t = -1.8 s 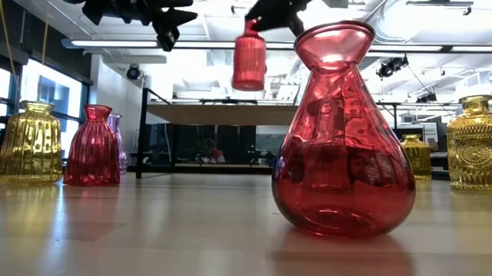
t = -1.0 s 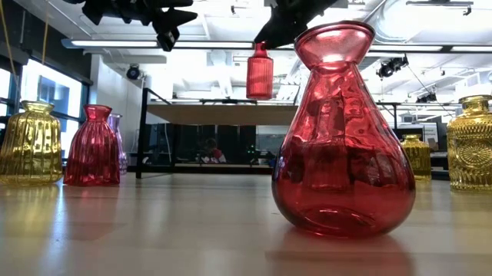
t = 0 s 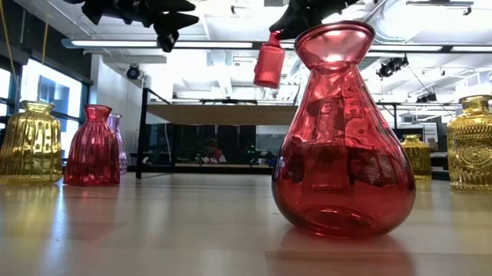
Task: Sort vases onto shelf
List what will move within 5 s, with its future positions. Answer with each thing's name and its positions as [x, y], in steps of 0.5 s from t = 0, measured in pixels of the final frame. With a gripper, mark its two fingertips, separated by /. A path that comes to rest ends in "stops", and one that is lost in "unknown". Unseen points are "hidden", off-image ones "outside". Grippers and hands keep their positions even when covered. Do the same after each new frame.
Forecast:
red ribbed cylindrical bottle vase: [270, 61] [265, 77] [267, 83] [269, 87] stops
robot's left gripper: [199, 19]/[196, 9] [198, 22]/[195, 13] [198, 22]/[195, 13] [198, 22]/[195, 13] [198, 22]/[195, 13] [198, 22]/[195, 13] [198, 22]/[195, 13] [194, 27]/[191, 17] [137, 32]/[131, 17] [77, 43]/[70, 27] [60, 74]/[54, 64]
robot's right gripper: [271, 33]/[274, 37] [263, 50]/[266, 54] [263, 59]/[267, 62] [266, 64]/[269, 67] [265, 64]/[271, 68] [263, 60]/[269, 65] [262, 41]/[268, 47] [274, 1]/[278, 11] outside/[280, 10] [279, 5]/[284, 16] [280, 8]/[285, 18]

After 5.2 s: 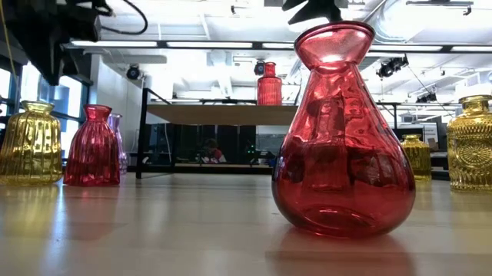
yellow ribbed glass vase: [32, 143] [31, 143] [31, 143] [32, 143] [42, 134] [59, 93] [140, 54] [189, 55] [226, 65] [229, 80] [228, 86]
robot's left gripper: [54, 85]/[48, 77] [41, 109]/[35, 101] [45, 120]/[41, 114] [41, 121]/[41, 121] [57, 106]/[57, 106] [61, 69]/[61, 69] [131, 35]/[131, 34] [205, 29]/[206, 29] [227, 47]/[227, 47] [222, 65]/[222, 64] [223, 70]/[223, 69]
robot's right gripper: [283, 12]/[288, 22] [283, 12]/[288, 22] [283, 12]/[288, 22] [284, 14]/[289, 23] [286, 18]/[291, 27] [286, 18]/[291, 27] [286, 18]/[291, 27] [287, 19]/[292, 28] [288, 21]/[293, 30] [289, 22]/[295, 31] [291, 24]/[296, 33]

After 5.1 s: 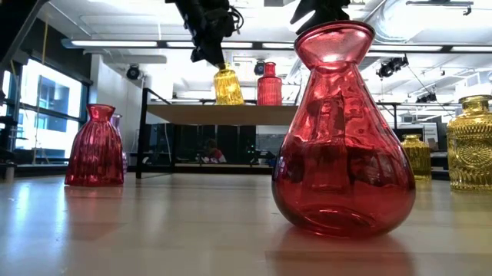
robot's left gripper: [222, 70]/[223, 70] [220, 73]/[221, 71] [222, 72]/[223, 70] [221, 59]/[222, 56] [189, 38]/[189, 35] [147, 63]/[147, 60] [112, 94]/[111, 93] [106, 101]/[107, 100] [110, 109]/[112, 108] [118, 110]/[121, 110] [114, 119]/[116, 119]

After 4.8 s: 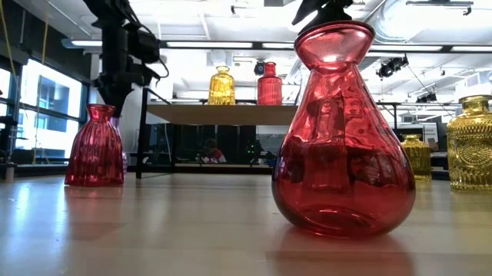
purple glass vase: [112, 145] [110, 145] [106, 138] [121, 100] [165, 54] [175, 70] [185, 78] [186, 80] [185, 82] stops
robot's left gripper: [114, 117]/[117, 117] [114, 121]/[115, 121] [109, 116]/[109, 116] [118, 74]/[119, 74] [150, 28]/[150, 28] [175, 40]/[175, 40] [178, 53]/[178, 53] [178, 53]/[178, 53] [180, 61]/[180, 61] [180, 61]/[179, 61] [185, 60]/[185, 60]
robot's right gripper: [293, 26]/[299, 35] [293, 27]/[299, 36] [293, 27]/[299, 36] [293, 28]/[300, 36] [293, 28]/[300, 36] [293, 28]/[300, 36] [293, 29]/[299, 37] [288, 40]/[295, 48] stops

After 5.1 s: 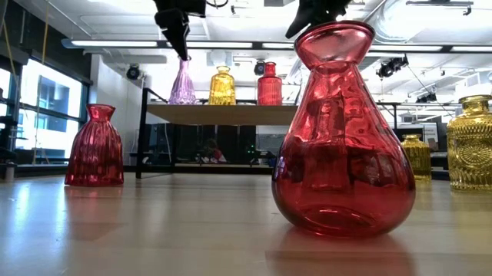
robot's left gripper: [185, 60]/[185, 60] [187, 56]/[186, 56] [183, 44]/[182, 43] [175, 36]/[174, 32] [174, 53]/[173, 50] [185, 62]/[185, 60] [180, 70]/[181, 68] [182, 82]/[183, 80] [183, 89]/[184, 88] [192, 80]/[193, 78] [209, 66]/[209, 63]
robot's right gripper: [288, 39]/[294, 47] [288, 39]/[294, 47] [288, 39]/[294, 47] [288, 40]/[294, 48] [279, 31]/[286, 39] [272, 25]/[278, 33] [276, 28]/[281, 36] stops

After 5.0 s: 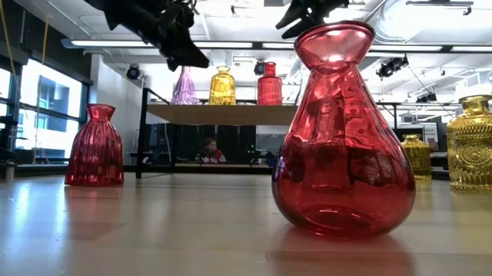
robot's left gripper: [209, 66]/[209, 63] [225, 75]/[225, 73] [225, 85]/[226, 83] [225, 85]/[226, 83] [219, 57]/[219, 53] [196, 21]/[196, 18] outside [166, 1]/outside [164, 6]/[164, 3] stops
robot's right gripper: [277, 29]/[282, 37] [277, 29]/[282, 37] [277, 29]/[282, 37] [277, 29]/[282, 37] [275, 25]/[280, 34] [254, 6]/[258, 18] [233, 20]/[236, 24] [217, 43]/[217, 43] [220, 68]/[220, 68] [218, 76]/[218, 76] [223, 81]/[223, 81]

